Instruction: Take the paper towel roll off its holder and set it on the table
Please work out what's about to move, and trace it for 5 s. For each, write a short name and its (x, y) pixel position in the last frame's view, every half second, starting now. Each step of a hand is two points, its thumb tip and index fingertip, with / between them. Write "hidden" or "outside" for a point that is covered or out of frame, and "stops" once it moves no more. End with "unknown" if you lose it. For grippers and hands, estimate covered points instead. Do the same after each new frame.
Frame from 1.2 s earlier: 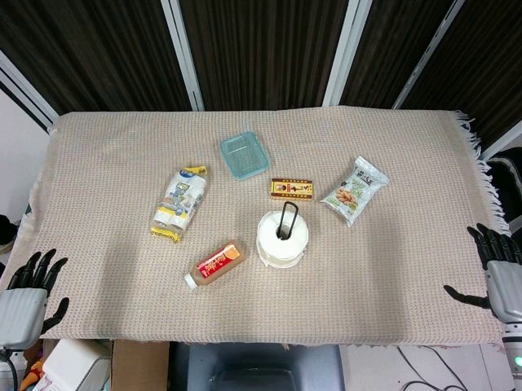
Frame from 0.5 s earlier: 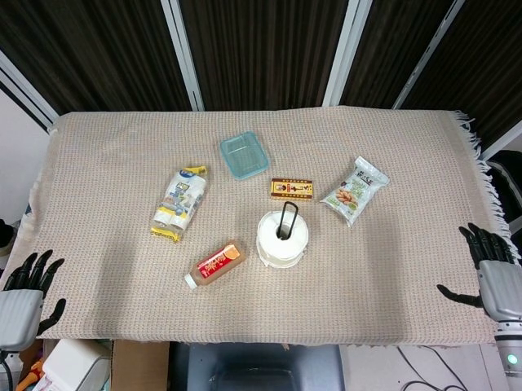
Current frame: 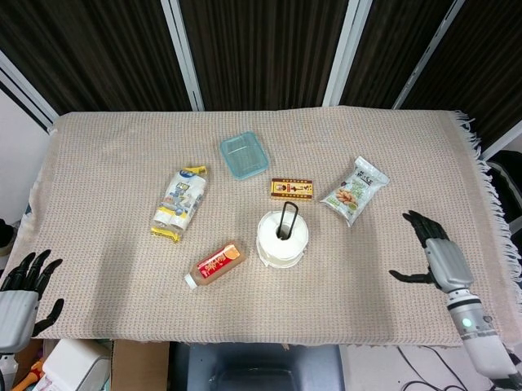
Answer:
white paper towel roll: (282, 239) (282, 239) (282, 239) (283, 237) (283, 234) (287, 206) (292, 176) (320, 201) (354, 234) (359, 259) (360, 272)
left hand: (61, 300)/(61, 260) (55, 298)/(53, 260) (54, 299)/(52, 261) (56, 301)/(55, 263) (59, 302)/(59, 265) (63, 304)/(64, 266) (66, 305)/(69, 267) stops
right hand: (390, 271)/(404, 214) (336, 265)/(343, 211) (304, 265)/(309, 212) (291, 261)/(297, 211) (288, 253)/(298, 210) (292, 230)/(307, 180) (297, 204)/(318, 147) (327, 230)/(347, 174) (365, 266)/(382, 211) (368, 285)/(382, 236) (377, 288)/(387, 235)

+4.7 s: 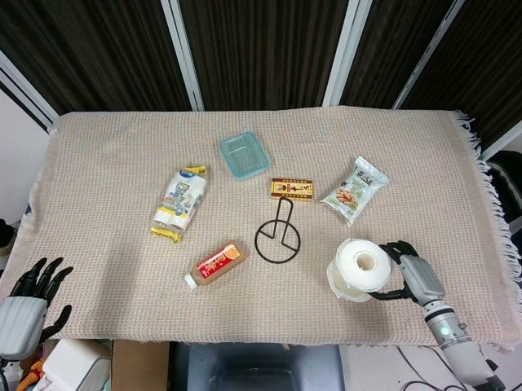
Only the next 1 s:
right hand: (369, 293)/(380, 246) (383, 284)/(392, 227) (423, 279)/(439, 221)

